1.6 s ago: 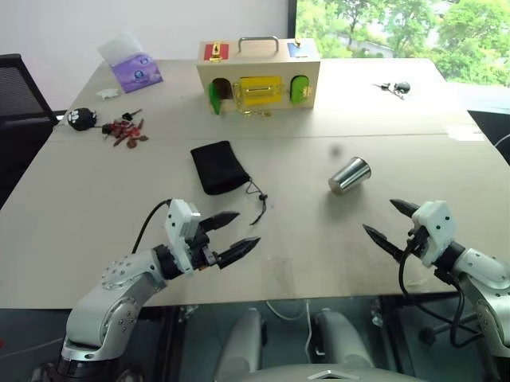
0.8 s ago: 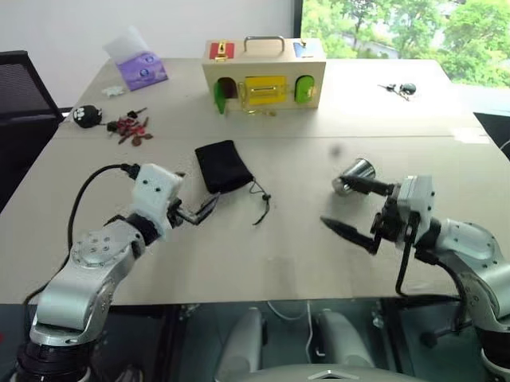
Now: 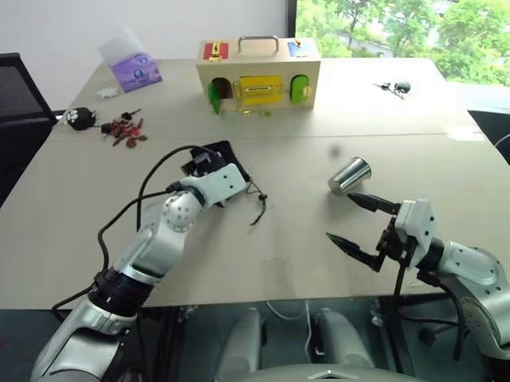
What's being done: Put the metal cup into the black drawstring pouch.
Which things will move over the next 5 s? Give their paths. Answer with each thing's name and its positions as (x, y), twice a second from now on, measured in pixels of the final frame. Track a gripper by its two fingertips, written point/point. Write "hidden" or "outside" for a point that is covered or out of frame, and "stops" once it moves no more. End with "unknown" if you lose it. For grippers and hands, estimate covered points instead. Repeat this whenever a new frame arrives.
black drawstring pouch: (220, 168) (215, 172) (210, 176) (210, 176) (210, 176) (234, 181) (246, 178) (251, 174) (255, 182) (245, 186) (241, 177)
metal cup: (351, 175) (351, 175) (351, 175) (351, 175) (347, 177) (316, 204) (295, 188) (296, 176) (269, 174) (277, 180) (274, 189)
left gripper: (206, 166)/(235, 188) (207, 173)/(223, 183) (209, 180)/(211, 178) (209, 181)/(211, 179) (210, 180)/(212, 178) (237, 180)/(240, 180) (253, 175)/(255, 177) (258, 169)/(261, 171) (259, 176)/(261, 178) (255, 181)/(257, 183) (257, 183)/(259, 185)
right gripper: (347, 194)/(326, 232) (363, 168)/(343, 197) (380, 141)/(361, 162) (362, 155)/(346, 173) (350, 165)/(347, 171) (323, 198)/(320, 201) (301, 185)/(298, 187) (298, 177)/(294, 179) (277, 170)/(273, 172) (274, 191)/(271, 193) (274, 199)/(272, 202)

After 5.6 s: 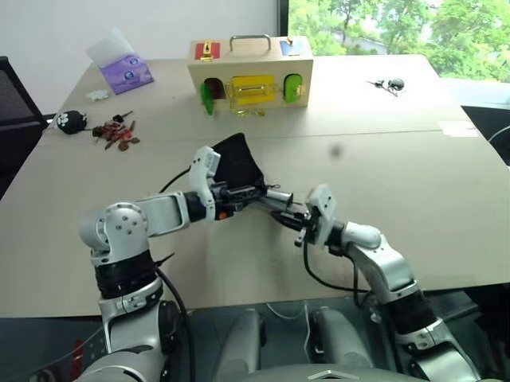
black drawstring pouch: (235, 165) (229, 169) (236, 164) (234, 174) (235, 179) (234, 179) (233, 178) (232, 172) (237, 171) (244, 172) (246, 173)
metal cup: (269, 200) (257, 185) (241, 184) (263, 192) (271, 196) (263, 195) (256, 193) hidden hidden (249, 171) (248, 171)
left gripper: (261, 189)/(264, 191) (253, 190)/(255, 193) (255, 186)/(257, 189) (232, 176)/(234, 179) (230, 176)/(232, 179) (244, 181)/(246, 183) (258, 185)/(261, 188) (257, 179)/(259, 181) (252, 171)/(255, 173) (248, 163)/(250, 165) (246, 158)/(249, 161)
right gripper: (273, 209)/(270, 213) (257, 194)/(254, 197) (237, 198)/(235, 201) (265, 204)/(262, 207) (274, 206)/(271, 209) (265, 204)/(263, 208) (257, 203)/(254, 206) (235, 191)/(232, 194) (252, 172)/(245, 188) (279, 151)/(265, 185) (285, 157)/(269, 187)

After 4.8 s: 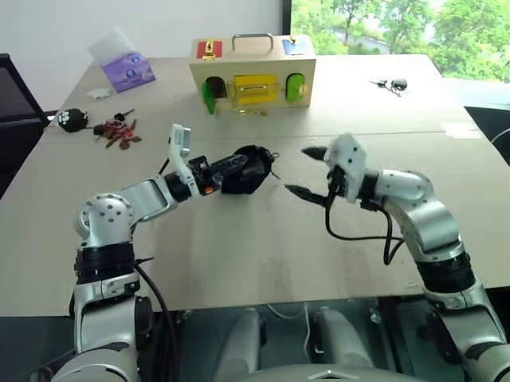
black drawstring pouch: (247, 170) (245, 176) (239, 179) (239, 185) (240, 185) (231, 178) (232, 180) (229, 181) (260, 171) (274, 168) (270, 169)
metal cup: (249, 169) (247, 174) (241, 180) (239, 188) (240, 188) (233, 180) (234, 181) (231, 184) hidden hidden (270, 172)
left gripper: (245, 156)/(248, 159) (248, 162)/(250, 164) (234, 167)/(237, 170) (232, 176)/(234, 179) (233, 175)/(236, 178) (225, 166)/(227, 169) (225, 168)/(227, 171) (222, 169)/(224, 173) (229, 171)/(244, 176) (242, 144)/(264, 155) (265, 117)/(288, 134)
right gripper: (301, 150)/(284, 185) (261, 166)/(246, 189) (262, 170)/(260, 173) (308, 119)/(305, 123) (313, 133)/(310, 136) (286, 189)/(277, 203) (270, 183)/(250, 207) (268, 181)/(265, 185) (297, 101)/(296, 107) (303, 61)/(302, 69) (299, 63)/(298, 72)

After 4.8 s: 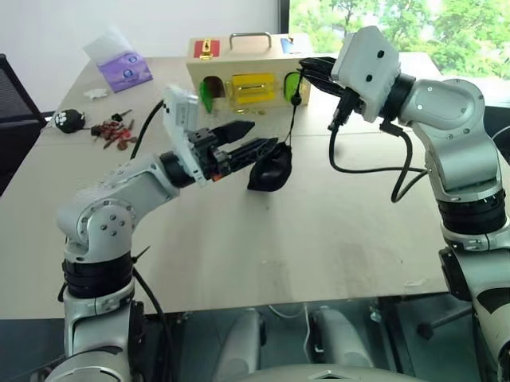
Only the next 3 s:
left gripper: (255, 123)/(278, 139) (280, 107)/(303, 125) (296, 107)/(306, 115) (282, 132)/(287, 136) (270, 145)/(275, 148) (250, 157)/(269, 167) (227, 179)/(256, 191)
right gripper: (300, 61)/(298, 70) (297, 64)/(297, 74) (292, 75)/(293, 84) (336, 71)/(335, 78) (368, 100)/(366, 104) (379, 158)/(364, 173) (382, 181)/(357, 204)

